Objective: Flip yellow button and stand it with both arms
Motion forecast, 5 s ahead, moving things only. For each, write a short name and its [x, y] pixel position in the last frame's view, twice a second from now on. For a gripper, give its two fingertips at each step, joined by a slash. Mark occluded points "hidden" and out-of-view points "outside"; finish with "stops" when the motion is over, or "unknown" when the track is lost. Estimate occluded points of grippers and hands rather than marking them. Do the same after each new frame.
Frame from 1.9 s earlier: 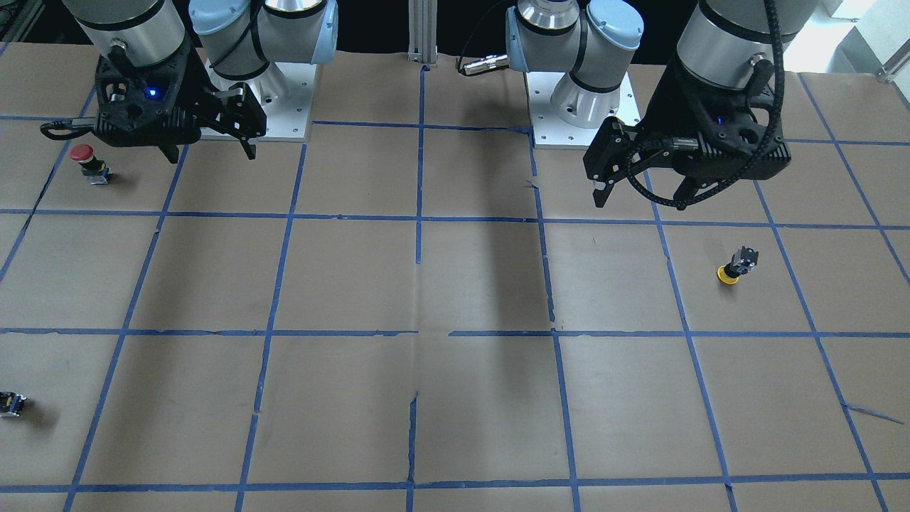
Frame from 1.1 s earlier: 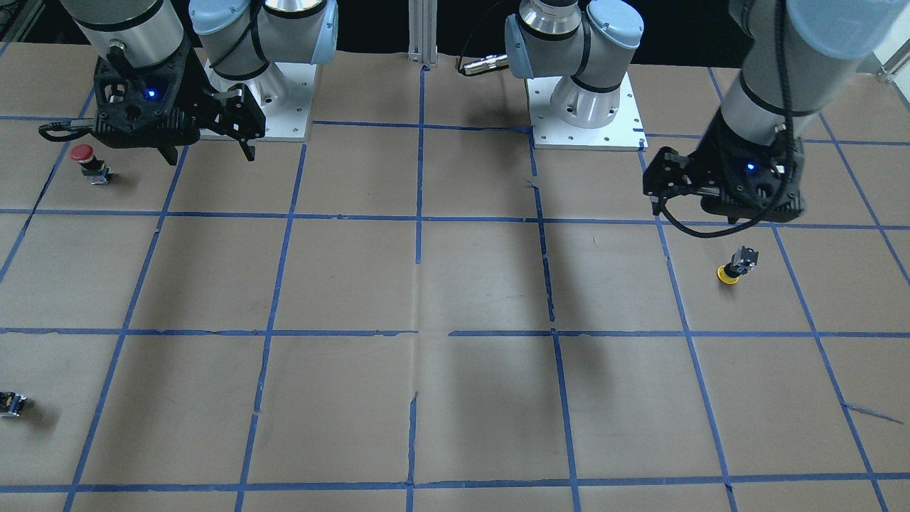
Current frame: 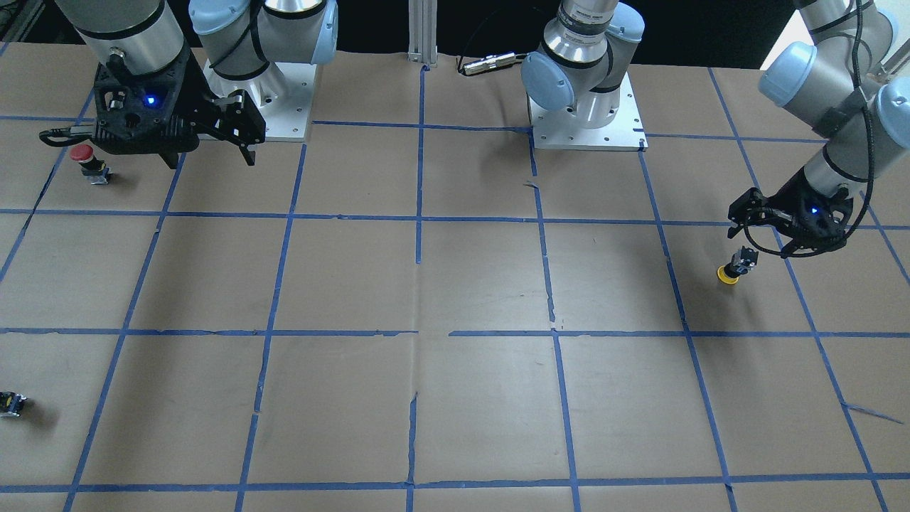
yellow push button: [737, 266] [737, 266] [737, 266] [738, 265] [711, 252] [638, 220] [565, 188] [512, 146] [470, 98] [433, 55] [425, 47]
robot's left gripper: [781, 253]/[732, 235] [773, 262]/[726, 245] [763, 266]/[721, 250] [750, 267]/[726, 258] [754, 261]/[737, 254] [724, 230]/[708, 221] [607, 192]/[591, 179] [505, 153]/[495, 134] [461, 97]/[458, 68] [449, 71]/[448, 35] [432, 58]/[431, 22]
robot's right gripper: [250, 164]/[180, 167] [249, 172]/[180, 175] [249, 174]/[180, 177] [248, 176]/[179, 178] [250, 182]/[182, 181] [282, 186]/[230, 170] [299, 173]/[279, 141] [328, 163]/[330, 121] [333, 163]/[342, 112] [330, 132]/[346, 75] [337, 86]/[356, 35]

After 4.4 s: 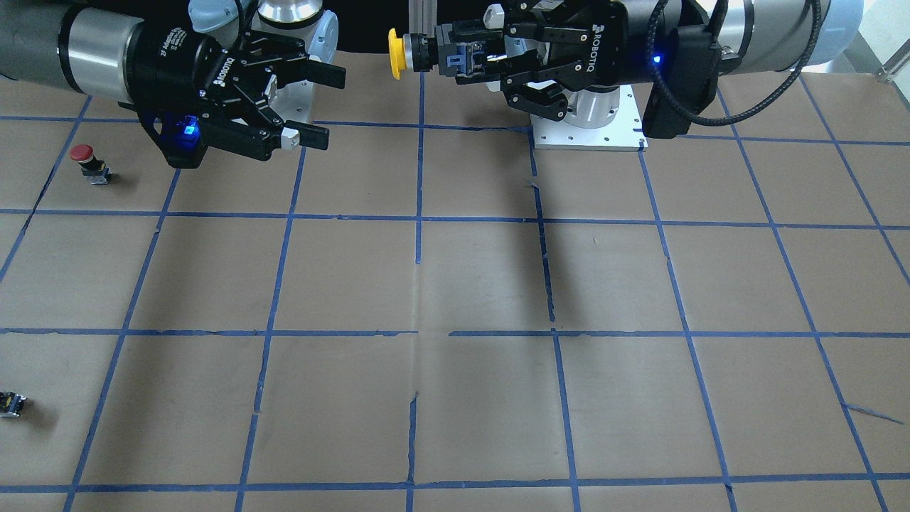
yellow push button: [434, 55] [426, 48] [419, 41] [415, 36] [415, 34] [415, 32] [415, 31] [415, 30] [415, 30] [387, 60] [357, 91]
robot's left gripper: [451, 74]/[449, 39] [433, 59]/[432, 22] [431, 59]/[430, 22] [430, 53]/[431, 18] [430, 52]/[430, 17] [430, 53]/[430, 18] [430, 53]/[430, 18] [430, 51]/[430, 16] [430, 57]/[431, 16] [448, 86]/outside [492, 153]/[473, 97]
robot's right gripper: [330, 140]/[345, 83] [337, 87]/[356, 36] [347, 75]/[366, 23] [357, 73]/[377, 18] [378, 66]/[392, 11] [381, 58]/[395, 5] [397, 39]/[404, 11] [398, 31]/[404, 6] [397, 31]/[404, 7] [386, 41]/[394, 16] [317, 92]/[332, 67]

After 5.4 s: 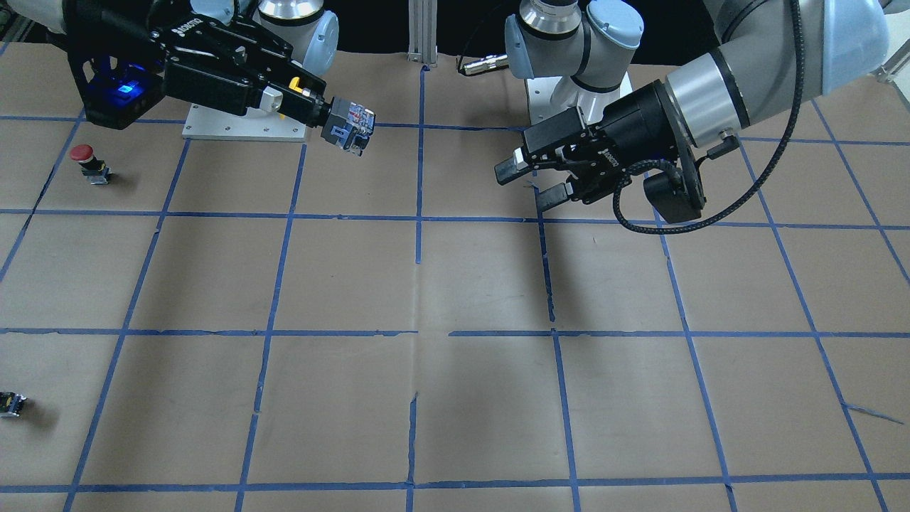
yellow push button: [333, 117] [328, 147] [286, 161] [222, 163] [158, 189] [107, 212] [89, 227] [71, 242] [63, 251] stops
robot's left gripper: [533, 203]/[496, 177] [587, 197]/[526, 184] [641, 199]/[574, 195] [658, 200]/[591, 198] [658, 197]/[589, 194] [645, 200]/[577, 195] [638, 201]/[570, 194] [630, 202]/[563, 194] stops
robot's right gripper: [312, 118]/[324, 100] [321, 145]/[326, 132] [304, 166]/[297, 156] [236, 161]/[215, 156] [171, 185]/[146, 186] [119, 206]/[94, 209] [99, 224]/[75, 226] [84, 236]/[61, 238] [74, 246]/[52, 248] stops

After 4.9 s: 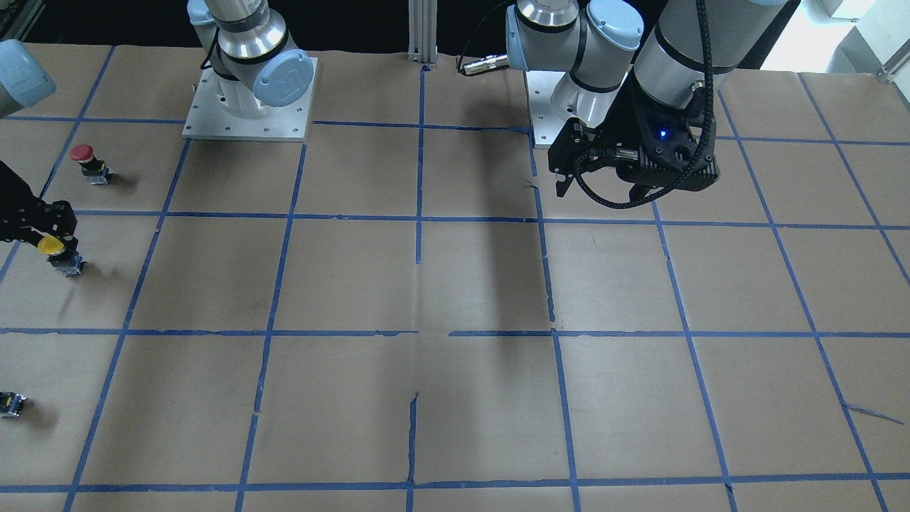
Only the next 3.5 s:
robot's right gripper: [76, 248]/[53, 251] [82, 245]/[39, 248] [62, 237]/[17, 238] [38, 226]/outside [143, 192]/[75, 188] [249, 163]/[180, 162] stops

